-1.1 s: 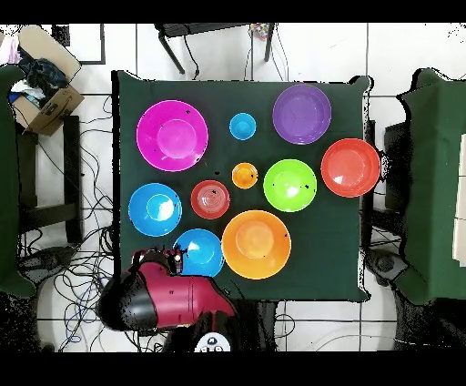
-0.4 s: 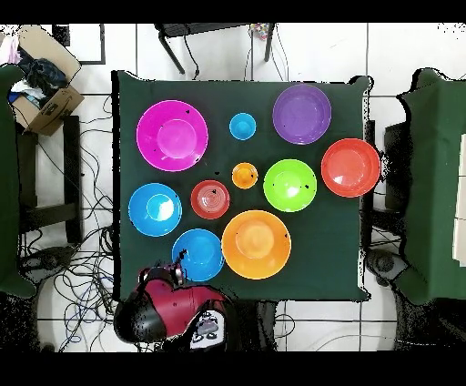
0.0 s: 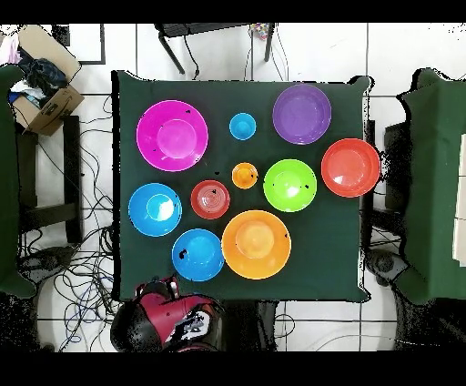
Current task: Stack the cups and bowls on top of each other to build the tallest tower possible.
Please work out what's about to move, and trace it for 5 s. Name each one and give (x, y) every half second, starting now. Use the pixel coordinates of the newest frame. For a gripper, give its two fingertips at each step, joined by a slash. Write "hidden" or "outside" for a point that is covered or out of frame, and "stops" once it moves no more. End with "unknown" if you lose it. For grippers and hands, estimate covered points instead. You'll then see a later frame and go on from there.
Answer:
blue bowl: (198, 255) (198, 255) (198, 255) (198, 255) (198, 255) (198, 254) (197, 252) (197, 250) (196, 243) (195, 244) (193, 251)
gripper: (158, 276)/(171, 273) (164, 279)/(177, 276) (167, 276)/(181, 272) (163, 280)/(176, 276) (162, 285)/(174, 281) (172, 286)/(184, 281) (179, 285)/(191, 281) (179, 283)/(190, 279) (170, 272)/(182, 268) (167, 269)/(180, 265) (167, 269)/(180, 265)

